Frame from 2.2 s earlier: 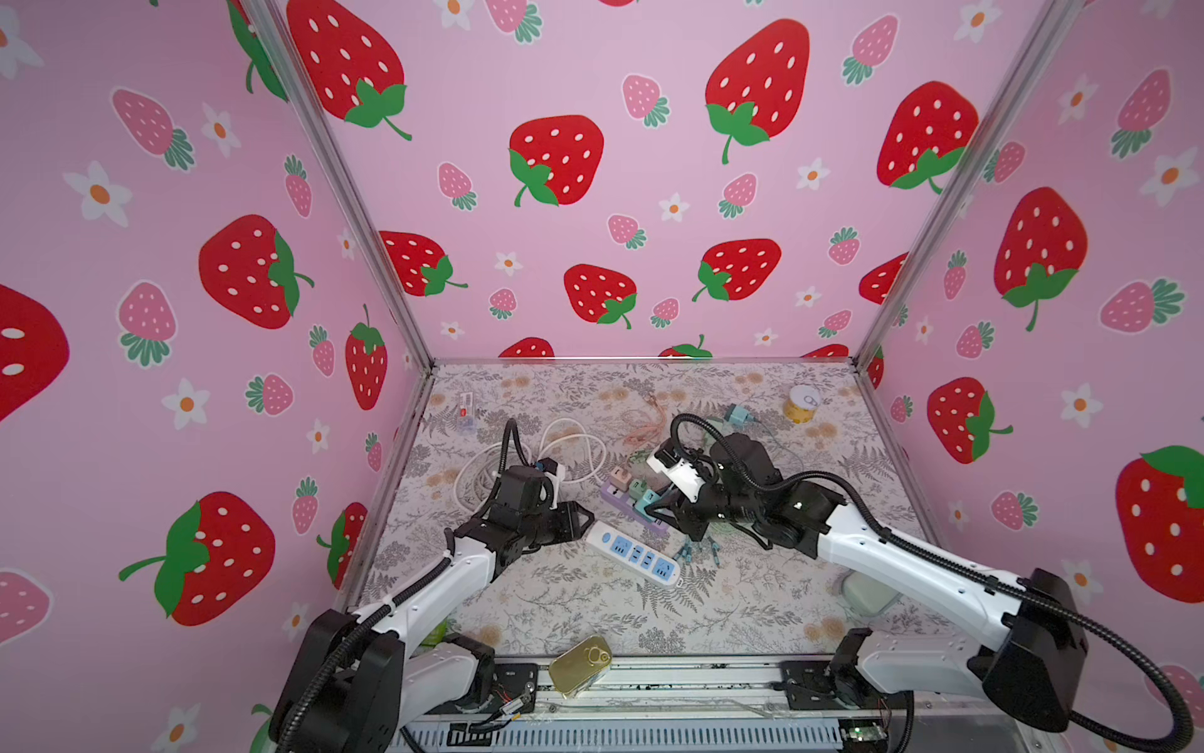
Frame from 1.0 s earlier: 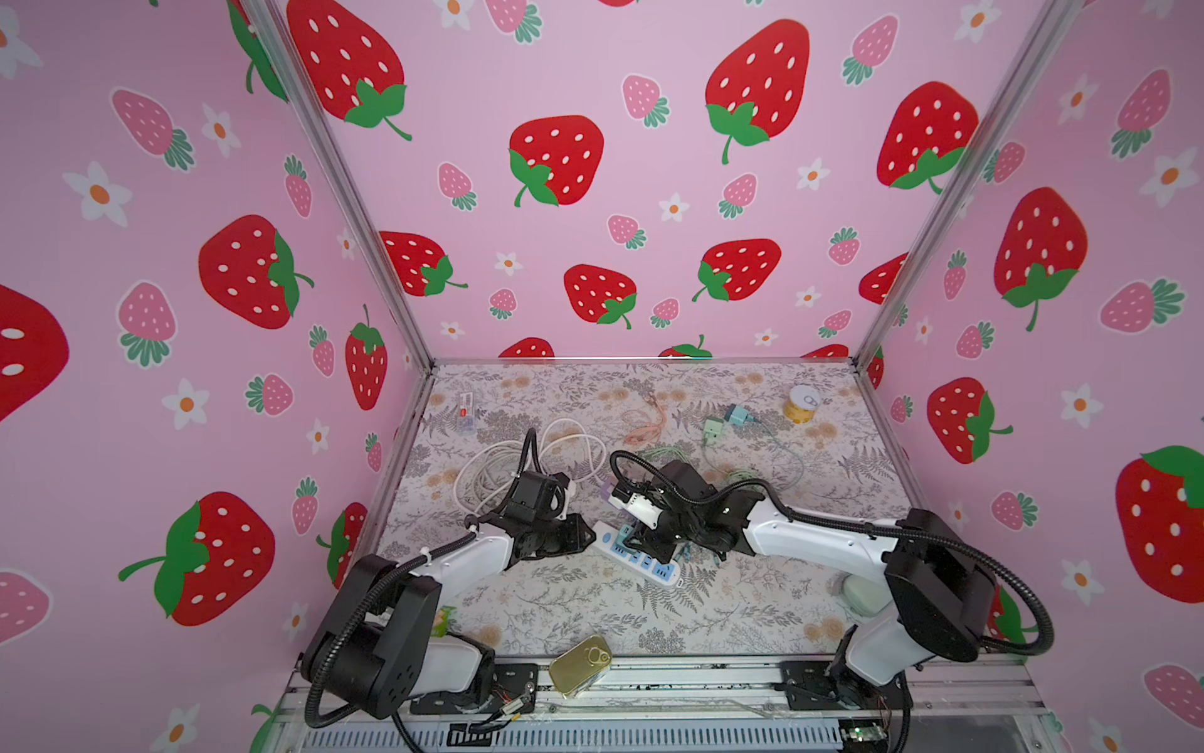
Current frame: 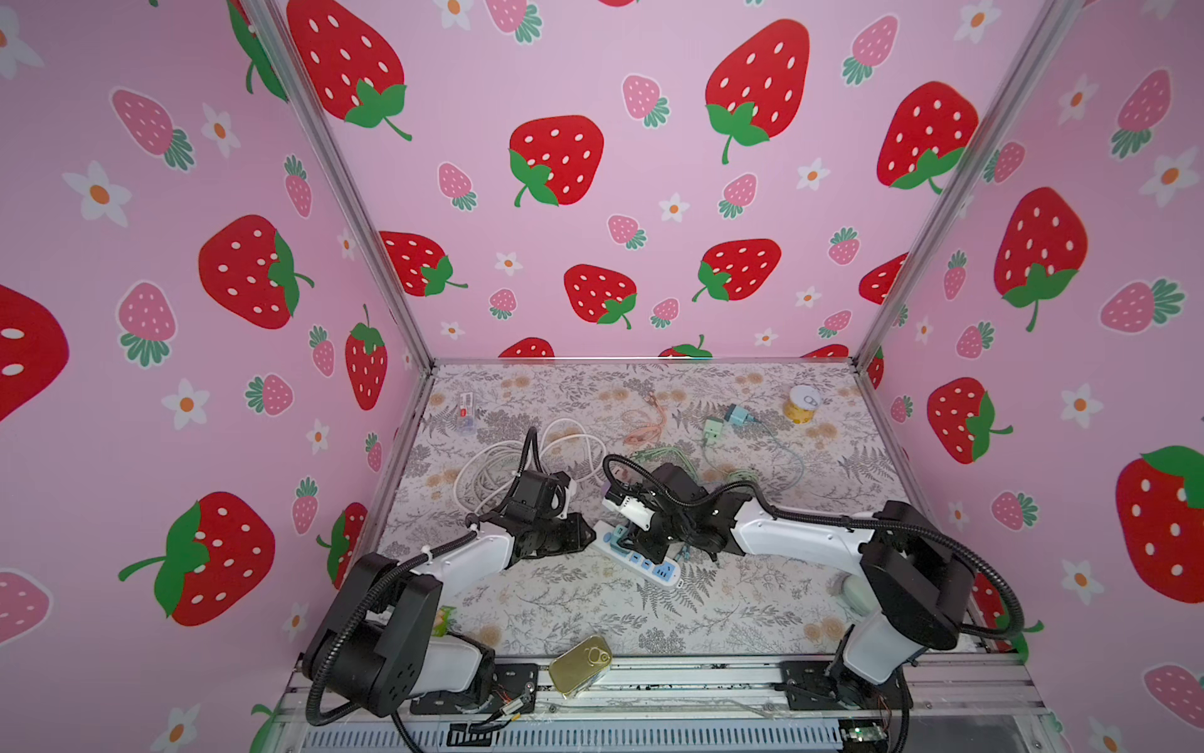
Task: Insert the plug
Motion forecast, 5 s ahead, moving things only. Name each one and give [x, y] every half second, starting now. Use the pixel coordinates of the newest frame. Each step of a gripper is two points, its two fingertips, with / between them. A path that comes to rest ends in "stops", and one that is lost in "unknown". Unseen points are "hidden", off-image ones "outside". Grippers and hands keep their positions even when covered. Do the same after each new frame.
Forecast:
right gripper: [617, 542]/[628, 531] [617, 545]/[627, 532] [616, 547]/[625, 534] [615, 548]/[625, 535] [613, 548]/[625, 535] [614, 550]/[626, 536] [620, 559]/[633, 542] [632, 564]/[645, 546] [668, 532]/[686, 515] [705, 501]/[723, 488] [714, 499]/[732, 491]

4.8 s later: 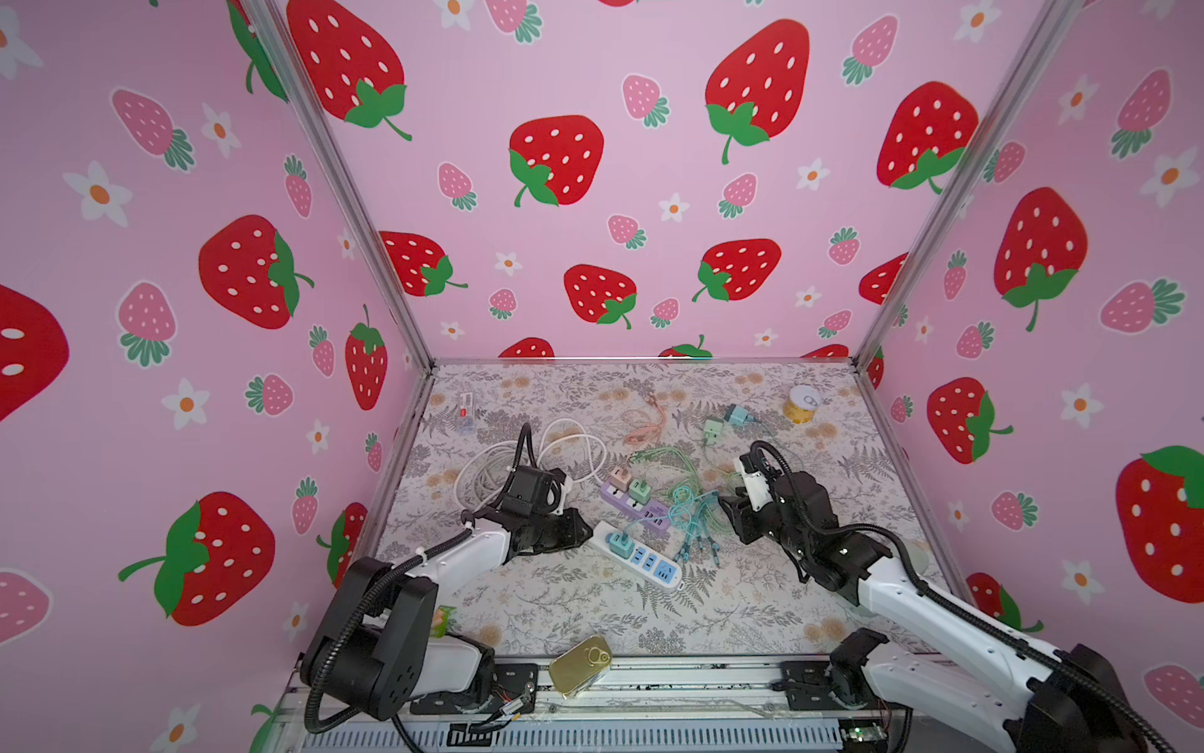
teal cable: [690, 518] [690, 518] [689, 515] [685, 502] [675, 489] [665, 485] [651, 483] [636, 481] [622, 480] stops
left gripper: [593, 531]/[583, 544] [593, 530]/[583, 543] [592, 525]/[582, 539] [591, 520]/[581, 536] [590, 518]/[579, 533] [588, 516]/[577, 531] [587, 514]/[576, 530] [581, 511]/[571, 528] [571, 509]/[563, 528] stops
right gripper: [717, 499]/[736, 489] [710, 499]/[728, 492] [706, 495]/[721, 491] [703, 479]/[715, 476] [693, 463]/[701, 457] [679, 456]/[686, 448] [660, 456]/[668, 446] [637, 455]/[644, 446] [613, 454]/[622, 446] [620, 460]/[629, 449] [653, 455]/[664, 443]

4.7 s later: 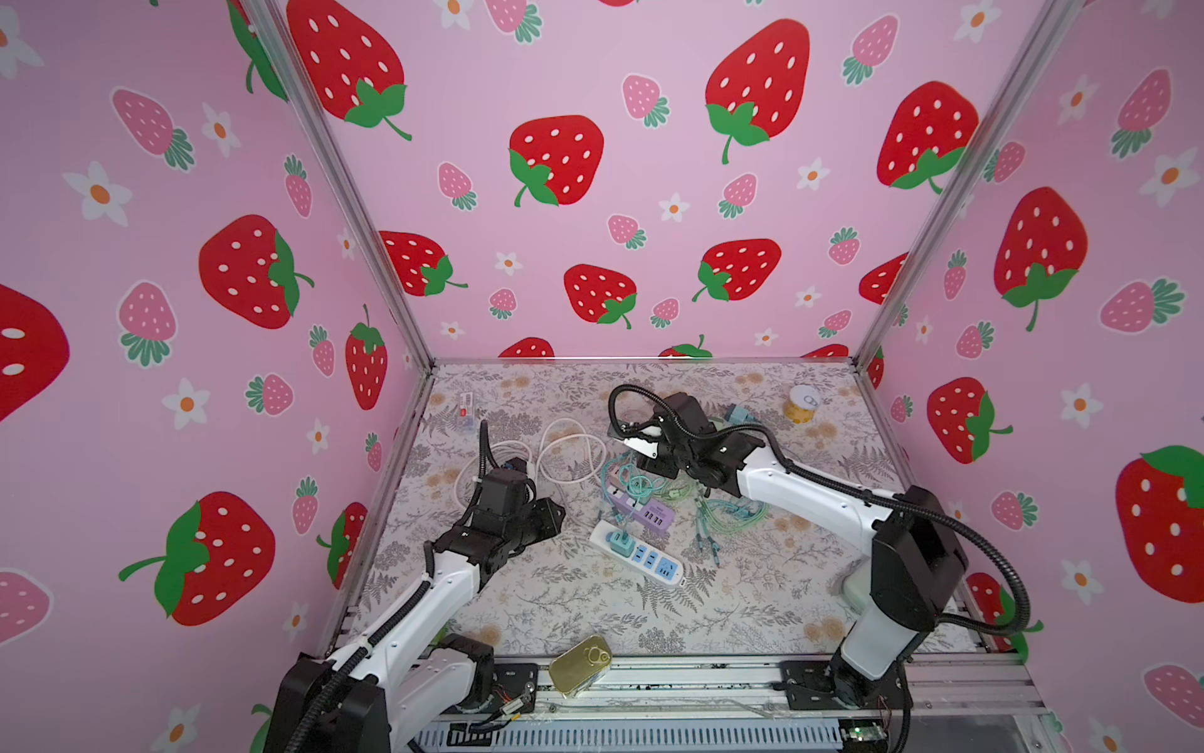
left gripper: [566, 508]/[559, 527] [571, 505]/[564, 524] [575, 502]/[568, 521] [575, 499]/[567, 521] [574, 497]/[566, 521] [573, 496]/[565, 521] [572, 495]/[565, 520] [572, 495]/[564, 520] [576, 495]/[567, 520] [591, 480]/[577, 503] [606, 460]/[588, 481]
right gripper: [636, 465]/[645, 452] [668, 447]/[680, 436] [695, 434]/[707, 424] [700, 441]/[705, 427] [703, 446]/[703, 429] [701, 445]/[702, 427] [698, 444]/[700, 426] [699, 443]/[701, 424] [704, 439]/[706, 421] [698, 433]/[706, 415] [689, 428]/[704, 411]

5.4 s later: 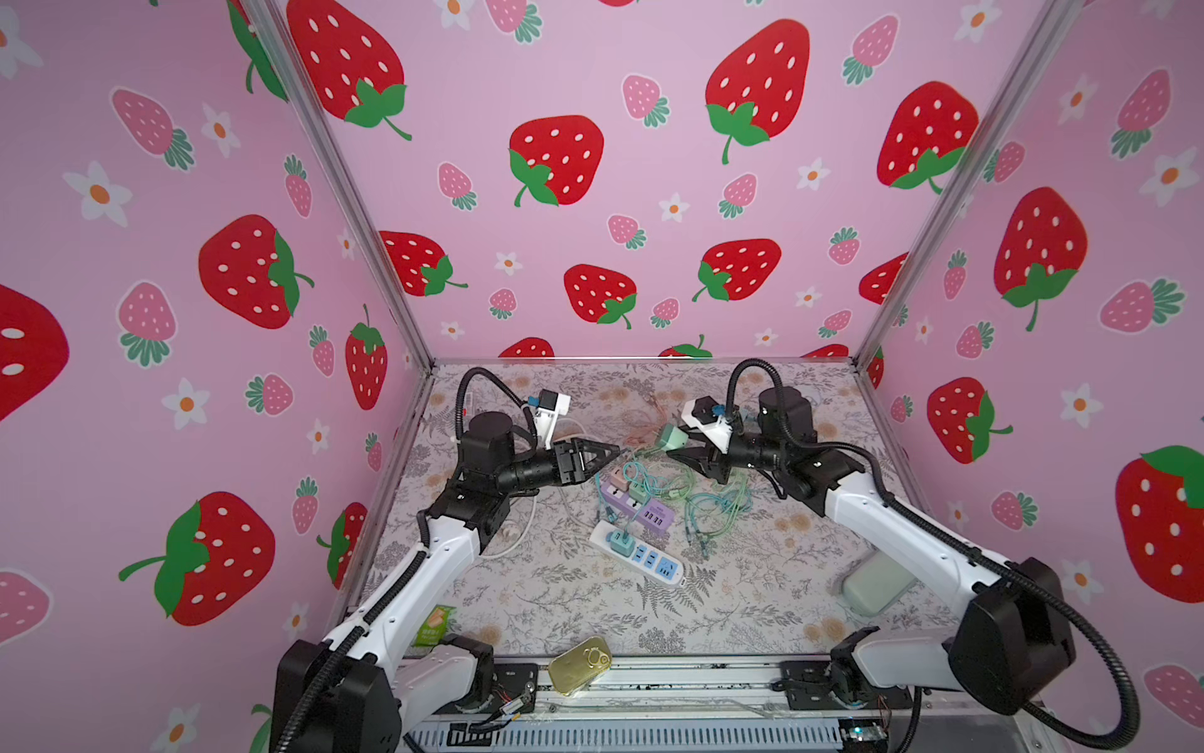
light green plug: [672, 439] [643, 456] [638, 459] [637, 456] [637, 451] [641, 440] [645, 429] [650, 436] [654, 440] [660, 441] [670, 432]
left gripper: [621, 448]/[600, 469] [630, 456]/[613, 469] [632, 459]/[621, 471] [631, 457]/[620, 467] [631, 453]/[620, 463] [634, 441]/[627, 452] [638, 429]/[634, 441] [643, 436]/[639, 448] [647, 439]/[643, 451] [648, 440]/[650, 456] [638, 447]/[644, 466]
right gripper: [666, 452]/[681, 433] [640, 473]/[651, 446] [628, 476]/[645, 448] [642, 475]/[659, 443] [653, 472]/[669, 438] [654, 462]/[666, 435] [655, 452]/[662, 431] [656, 449]/[662, 434] [658, 448]/[662, 436] [665, 448]/[668, 437] [674, 441]/[680, 427]

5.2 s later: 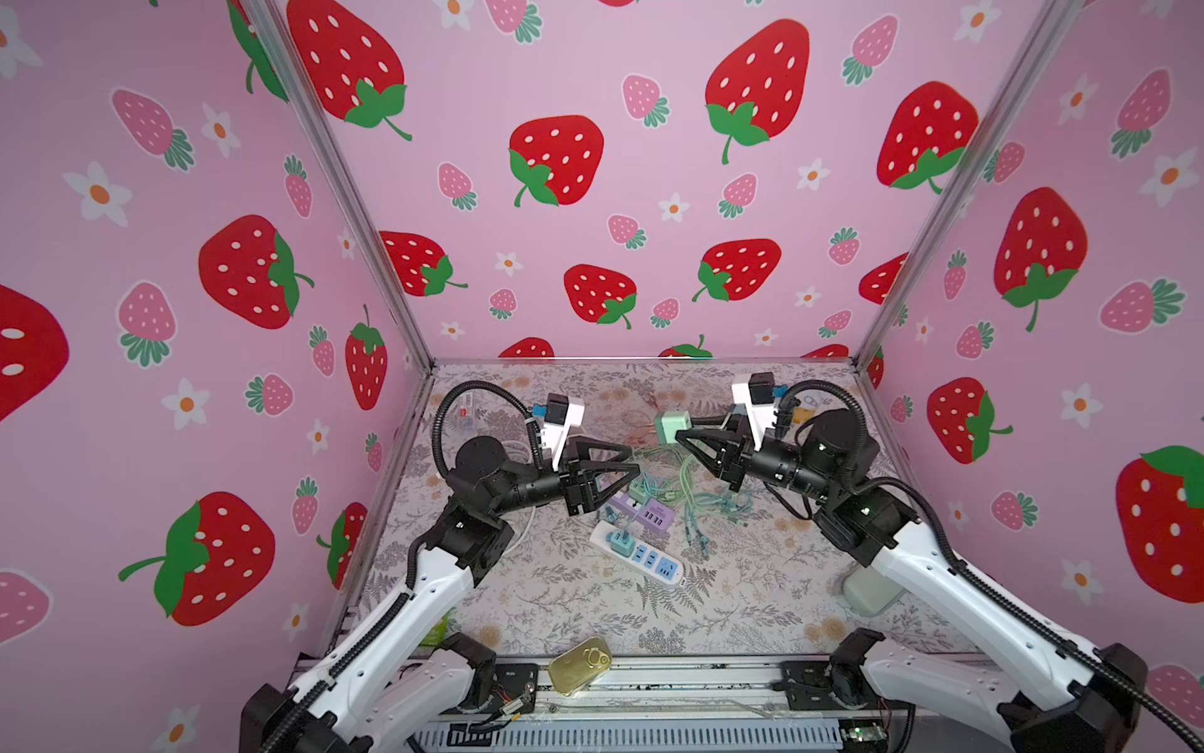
light green plug: [674, 427] [690, 452] [692, 502] [680, 528] [670, 529] [663, 531] [649, 545] [645, 552] [646, 548] [650, 540] [654, 538]
light green cable: [704, 501] [704, 503] [684, 494] [668, 485] [662, 484] stops
left gripper: [632, 450]/[640, 471] [611, 476]/[609, 486] [595, 504]/[588, 519] [596, 519]/[587, 534] [602, 522]/[592, 537] stops
right gripper: [677, 437]/[685, 422] [690, 459]/[702, 446] [689, 507]/[702, 497] [676, 533]/[688, 522] [665, 535]/[678, 523] [660, 537]/[671, 526] [646, 550]/[657, 538] [642, 556]/[654, 544] [644, 552]/[655, 541] [646, 546]/[658, 535] [650, 543]/[661, 532]

